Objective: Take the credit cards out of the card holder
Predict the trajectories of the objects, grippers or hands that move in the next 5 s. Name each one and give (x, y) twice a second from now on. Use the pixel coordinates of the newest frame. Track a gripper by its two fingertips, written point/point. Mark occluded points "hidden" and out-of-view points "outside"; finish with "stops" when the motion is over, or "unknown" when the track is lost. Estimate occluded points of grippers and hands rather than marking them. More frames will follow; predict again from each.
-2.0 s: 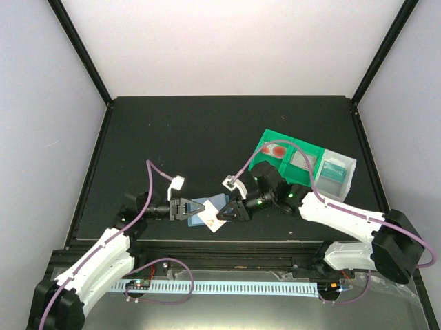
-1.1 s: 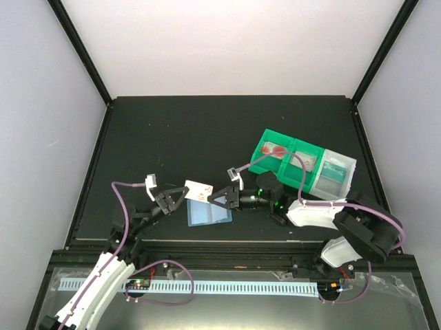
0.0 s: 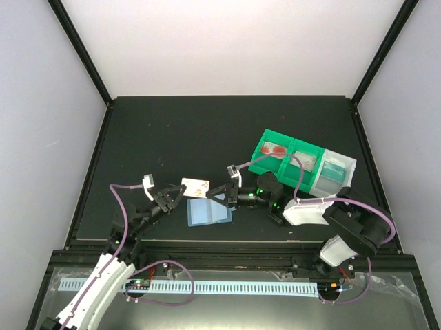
white patterned credit card: (195, 188) (202, 183) (223, 175) (265, 164) (301, 156) (307, 159) (304, 158) stops
robot's left gripper: (185, 187)/(185, 186) (186, 192)/(188, 187) (188, 198)/(196, 193) (186, 208)/(198, 201) (186, 214)/(201, 206) (187, 213)/(202, 207) stops
robot's right gripper: (207, 194)/(207, 194) (210, 192)/(210, 192) (238, 176)/(238, 176) (279, 163)/(279, 163) (306, 162)/(306, 162) (309, 163)/(309, 163) (306, 159)/(306, 159) (306, 159)/(306, 159) (311, 157)/(314, 159) (308, 153)/(313, 157) (264, 170)/(271, 172)

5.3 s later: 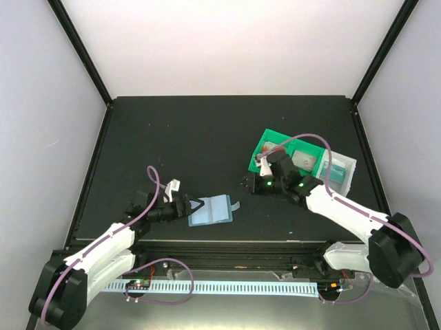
robot's left gripper: (191, 209)/(203, 203) (192, 208)/(204, 201) (192, 209)/(204, 202) (192, 210)/(204, 203) (193, 209)/(205, 202) (198, 210)/(210, 202) (203, 211)/(215, 203) (208, 204)/(219, 196) (199, 207)/(214, 200) (195, 210)/(211, 203) (200, 211)/(212, 204)
robot's right gripper: (237, 184)/(244, 185) (219, 205)/(224, 205) (216, 212)/(220, 212) (217, 213)/(221, 213) (217, 213)/(220, 213) (217, 213)/(220, 213) (216, 214)/(219, 214) (217, 215)/(219, 215) (213, 214)/(217, 214) stops

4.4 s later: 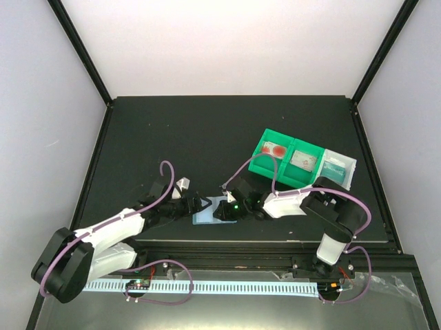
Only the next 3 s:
robot's left gripper: (195, 210)/(211, 203) (198, 210)/(211, 203) (208, 208)/(211, 205) (210, 206)/(210, 206) (204, 205)/(208, 203) (187, 199)/(205, 194) (178, 182)/(197, 184)
robot's right gripper: (214, 215)/(216, 215) (214, 215)/(215, 215) (213, 215)/(215, 215) (214, 215)/(215, 215) (215, 215)/(217, 215) (221, 206)/(228, 206) (237, 190)/(259, 187)

